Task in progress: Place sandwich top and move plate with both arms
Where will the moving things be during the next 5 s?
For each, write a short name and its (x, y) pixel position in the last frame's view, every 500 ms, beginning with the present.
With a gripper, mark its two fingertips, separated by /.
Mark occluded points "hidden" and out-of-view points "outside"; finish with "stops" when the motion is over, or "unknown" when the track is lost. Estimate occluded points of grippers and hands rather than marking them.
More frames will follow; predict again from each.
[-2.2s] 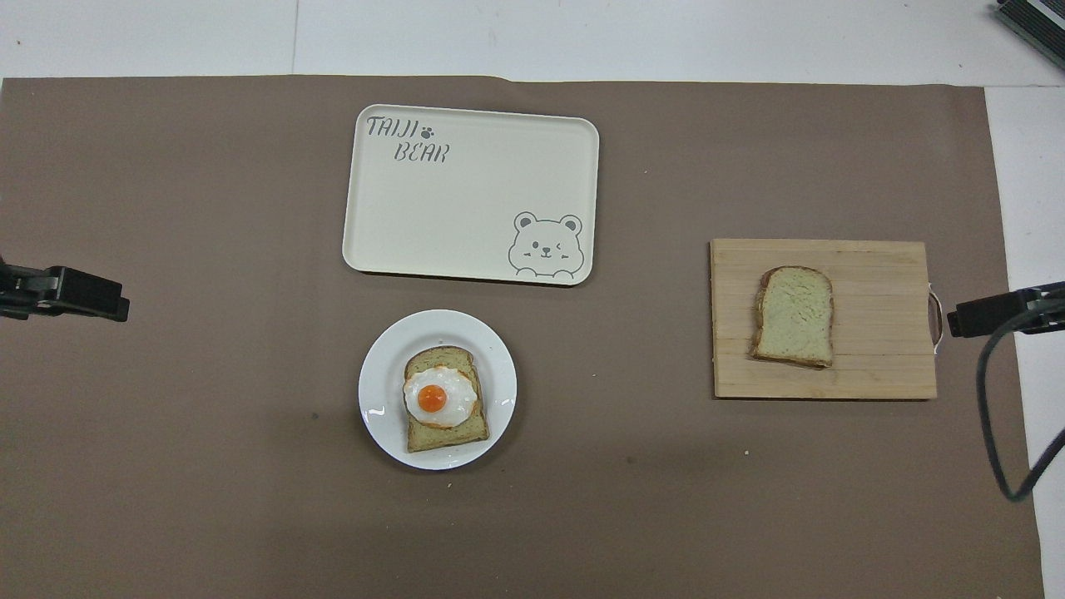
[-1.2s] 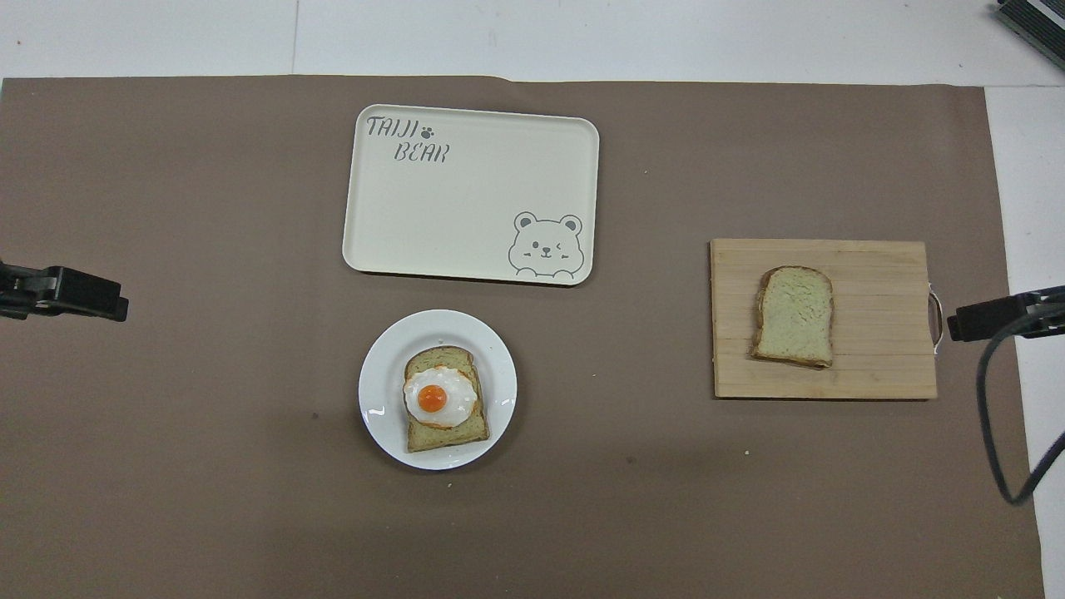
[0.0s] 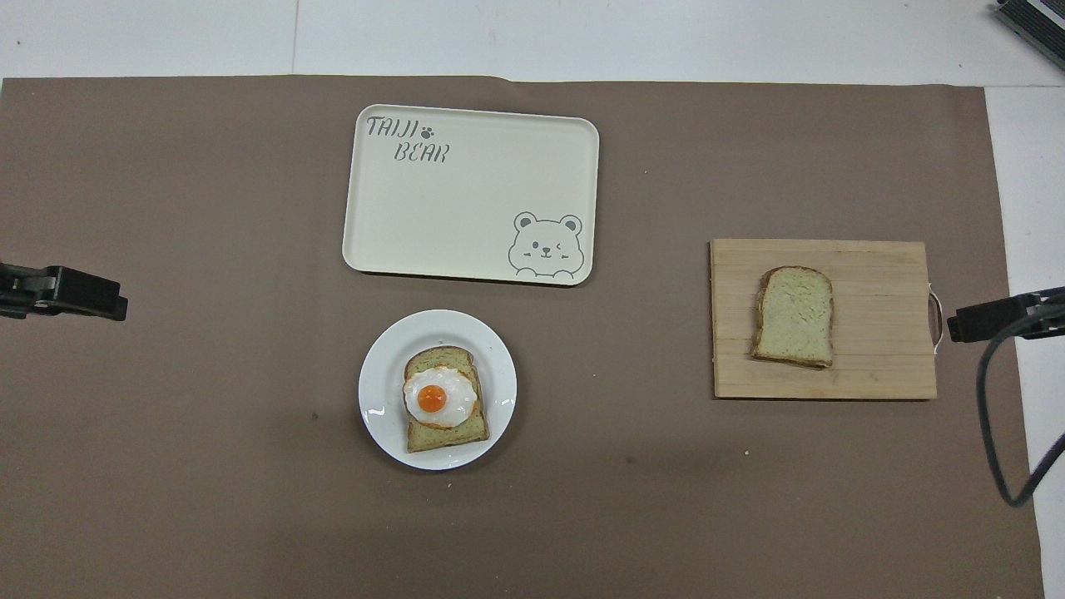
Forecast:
robot's right gripper: (1058, 316)/(959, 328) (1058, 316)/(958, 328) (1058, 316)/(960, 328) (1058, 316)/(959, 328) (1058, 317)/(958, 329) (1057, 317)/(958, 329) (1029, 304)/(934, 316) (950, 278)/(870, 288) (885, 260)/(819, 265) (865, 286)/(806, 284) (867, 303)/(811, 301)

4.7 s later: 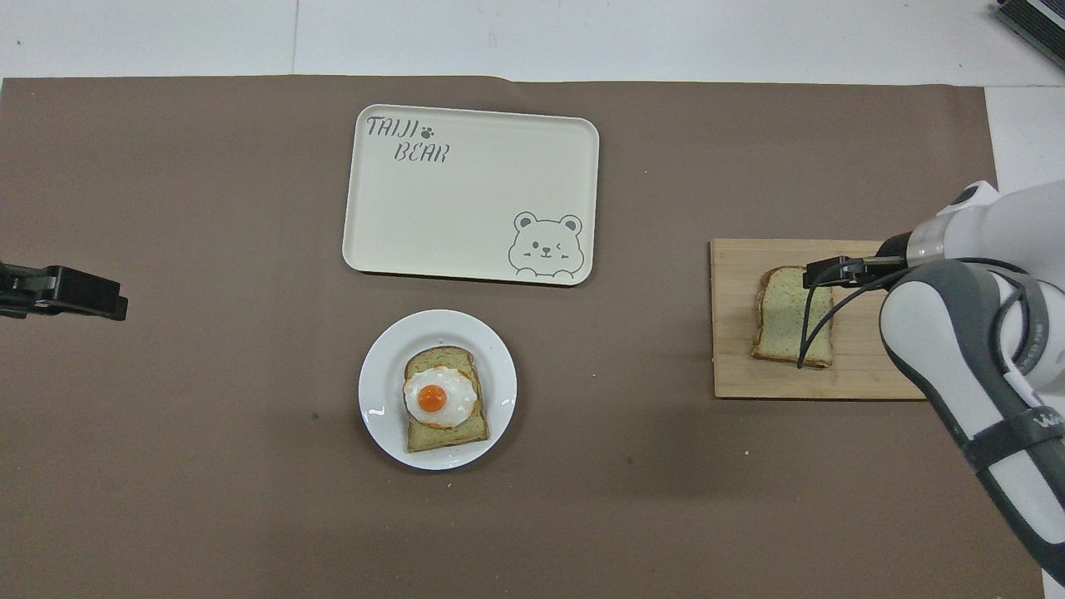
plain bread slice: (794, 316) (794, 316) (794, 316) (795, 315) (791, 312) (787, 304) (796, 302) (747, 315) (662, 336) (574, 361) (492, 392)
robot's right gripper: (863, 295)/(806, 292) (862, 309)/(807, 307) (845, 311)/(799, 311) (828, 311)/(806, 311) (823, 311)/(817, 311) (820, 296)/(816, 296) (837, 293)/(832, 293) (789, 301)/(785, 302) (692, 322)/(688, 323) (601, 354)/(597, 355) (524, 376)/(520, 376)

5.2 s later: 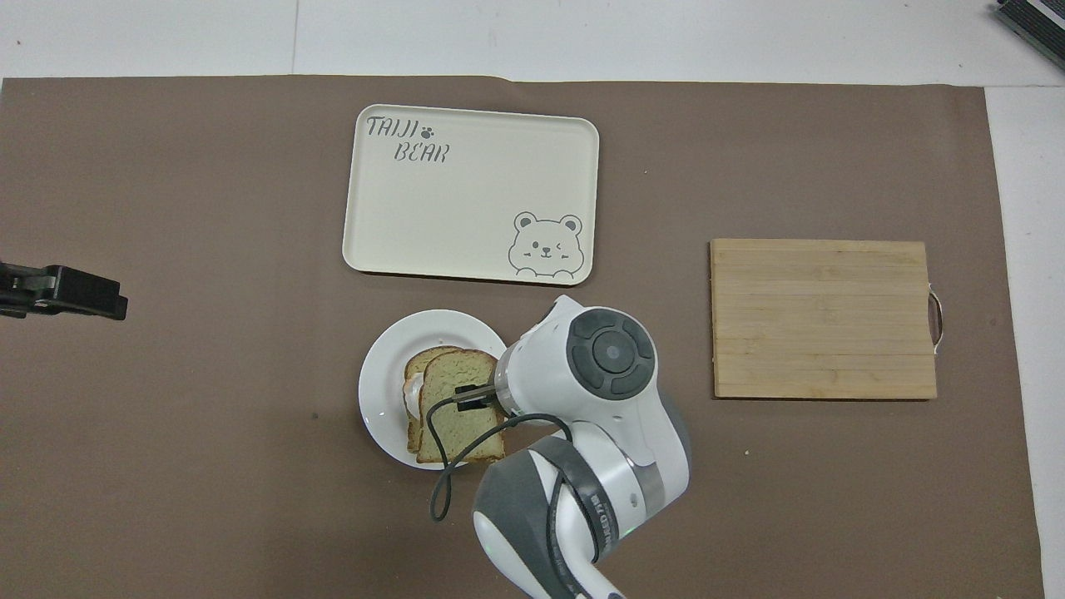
plain bread slice: (461, 406) (440, 419) (441, 416) (443, 415) (444, 416) (444, 416) (444, 416) (444, 416) (448, 418) (459, 423) (470, 418)
robot's left gripper: (116, 308)/(22, 308) (116, 308)/(22, 308) (116, 308)/(22, 308) (97, 304)/(1, 306) (84, 304)/outside (201, 319)/(122, 317) (293, 345)/(229, 341) (353, 374)/(307, 364) (391, 389)/(364, 382) (394, 400)/(388, 399) (400, 399)/(397, 399)
robot's right gripper: (499, 393)/(495, 394) (472, 412)/(468, 413) (474, 402)/(470, 403) (501, 384)/(464, 391) (605, 320)/(542, 329) (701, 319)/(632, 322) (823, 308)/(749, 300) (898, 280)/(820, 263) (985, 280)/(894, 263) outside/(984, 284) outside/(993, 310)

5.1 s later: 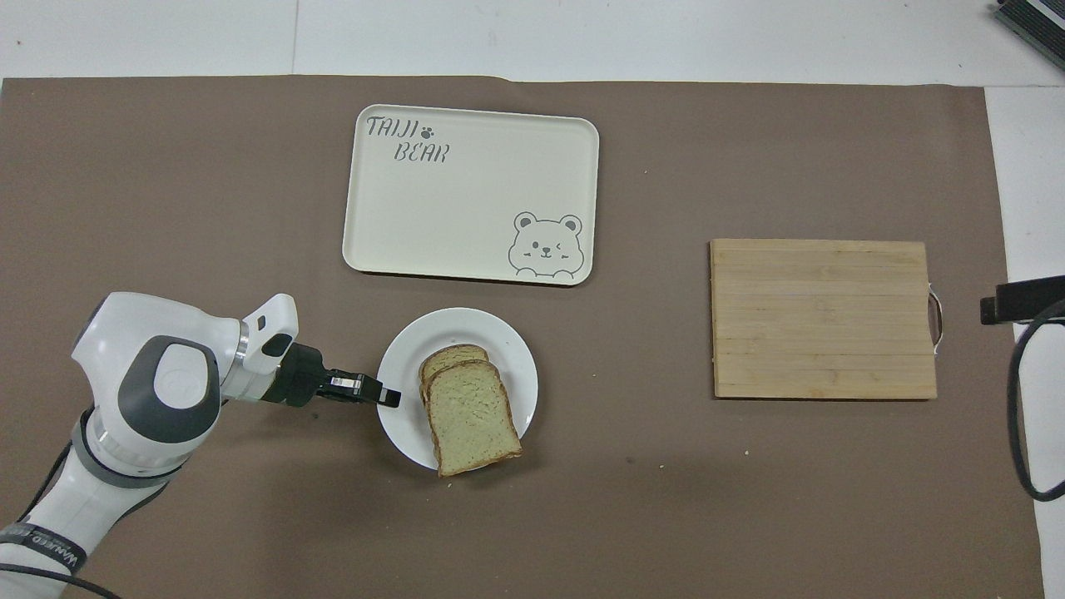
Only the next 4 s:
plain bread slice: (471, 418) (456, 343) (474, 281) (496, 231) (505, 231) (495, 225) stops
white round plate: (458, 388) (443, 316) (459, 256) (481, 207) stops
bread slice with fried egg: (464, 398) (451, 326) (466, 267) (487, 217) stops
robot's left gripper: (397, 396)/(394, 396) (379, 332)/(376, 333) (389, 251)/(386, 252) (419, 215)/(416, 216) (433, 219)/(430, 220) (422, 206)/(396, 212) (360, 169)/(305, 166) (205, 187)/(127, 177) (110, 262)/(19, 259)

